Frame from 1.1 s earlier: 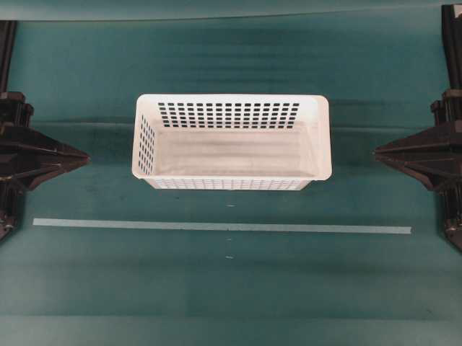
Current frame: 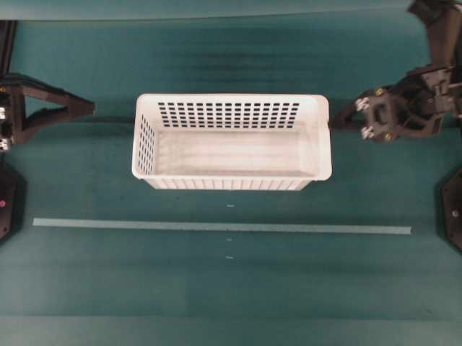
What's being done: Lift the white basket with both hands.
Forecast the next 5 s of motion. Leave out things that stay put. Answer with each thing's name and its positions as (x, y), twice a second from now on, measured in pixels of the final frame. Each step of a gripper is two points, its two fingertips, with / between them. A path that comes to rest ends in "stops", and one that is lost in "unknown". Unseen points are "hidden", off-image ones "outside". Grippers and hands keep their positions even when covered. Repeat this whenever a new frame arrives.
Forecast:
robot's left gripper: (94, 106)/(94, 106) (103, 116)/(103, 116) (119, 118)/(119, 118) (129, 122)/(130, 122) (136, 121)/(147, 122) (121, 124)/(165, 125) (122, 141)/(166, 141) (135, 150)/(177, 149) (138, 150)/(179, 149) (157, 149)/(165, 149) (161, 149)/(164, 149)
robot's right gripper: (328, 124)/(328, 124) (332, 126)/(332, 126) (344, 117)/(344, 117) (326, 117)/(326, 117) (305, 116)/(317, 114) (299, 122)/(347, 120) (300, 134)/(347, 136) (290, 149)/(335, 150) (288, 149)/(333, 151) (304, 151)/(316, 152) (305, 152)/(313, 152)

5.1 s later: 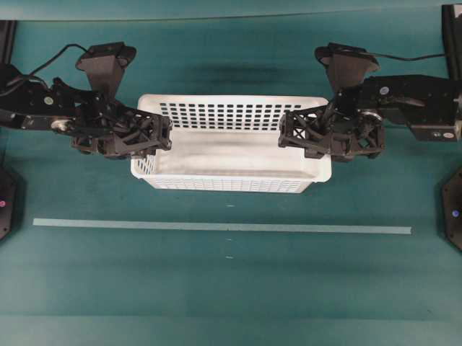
white perforated plastic basket: (232, 143) (232, 138) (233, 138) (233, 159) (233, 186) (232, 199) (232, 204) (232, 210) stops
robot's left gripper: (161, 149)/(164, 149) (162, 146)/(164, 146) (159, 143)/(162, 143) (160, 170)/(163, 170) (156, 196)/(159, 196) (155, 214)/(158, 215) (158, 221)/(160, 221) (157, 221)/(158, 221) (151, 220)/(160, 222) (137, 219)/(178, 225) (130, 213)/(169, 217)
robot's right gripper: (305, 151)/(314, 152) (306, 146)/(314, 147) (309, 144)/(317, 145) (309, 166)/(317, 166) (309, 196)/(318, 197) (310, 218)/(319, 218) (310, 222)/(318, 222) (308, 223)/(316, 223) (301, 224)/(316, 224) (293, 223)/(339, 223) (300, 211)/(348, 213)

